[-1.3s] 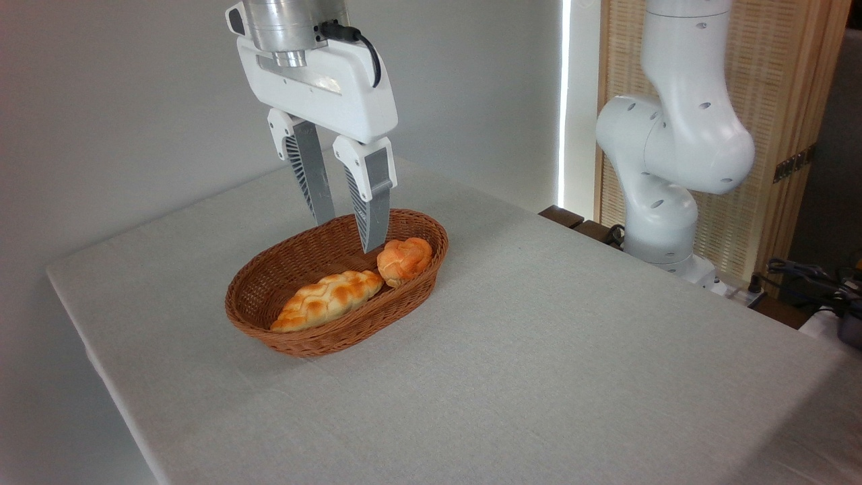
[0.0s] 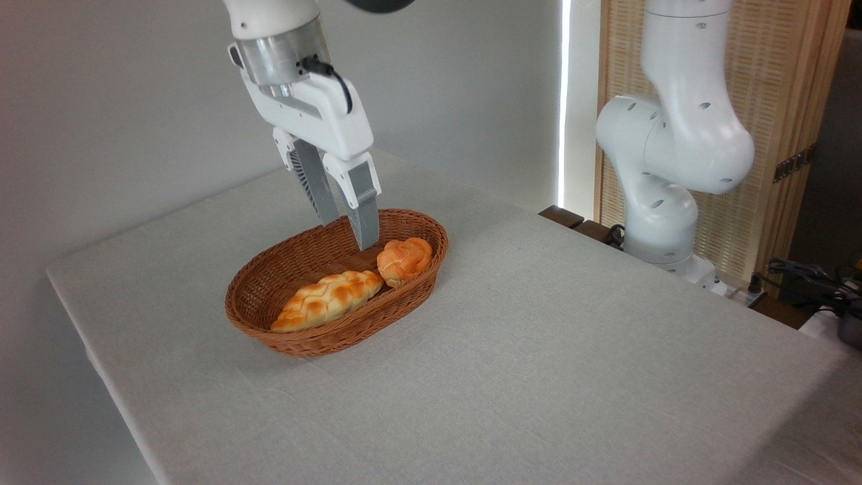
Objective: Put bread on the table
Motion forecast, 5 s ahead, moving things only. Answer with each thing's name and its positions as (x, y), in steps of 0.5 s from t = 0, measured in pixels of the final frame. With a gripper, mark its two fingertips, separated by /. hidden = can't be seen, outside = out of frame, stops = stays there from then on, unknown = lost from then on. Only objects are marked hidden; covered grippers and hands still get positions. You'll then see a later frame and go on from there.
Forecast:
long braided bread: (327, 302) (327, 303) (326, 303) (324, 303) (324, 302) (323, 302) (312, 269) (338, 309) (345, 364) (356, 391) (373, 432)
round orange bread roll: (404, 261) (404, 261) (404, 261) (404, 261) (404, 261) (404, 261) (392, 270) stops
robot gripper: (330, 225)/(368, 248) (325, 259)/(357, 285) (321, 286)/(349, 314) (324, 289)/(351, 315) (327, 293)/(346, 313) (330, 296)/(342, 311) (313, 259)/(331, 274) (336, 295)/(357, 312) (342, 349)/(364, 368) (350, 376)/(372, 396) (347, 370)/(380, 400)

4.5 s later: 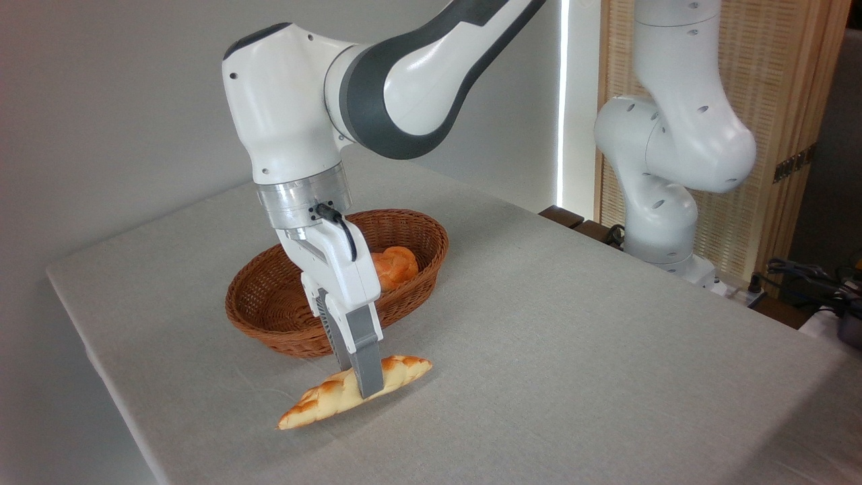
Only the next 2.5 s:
long braided bread: (356, 391) (373, 432) stops
robot gripper: (350, 376)/(372, 396) (347, 370)/(380, 400) (318, 318)/(364, 346) (321, 209)/(369, 238) (328, 222)/(377, 249) (335, 236)/(385, 261)

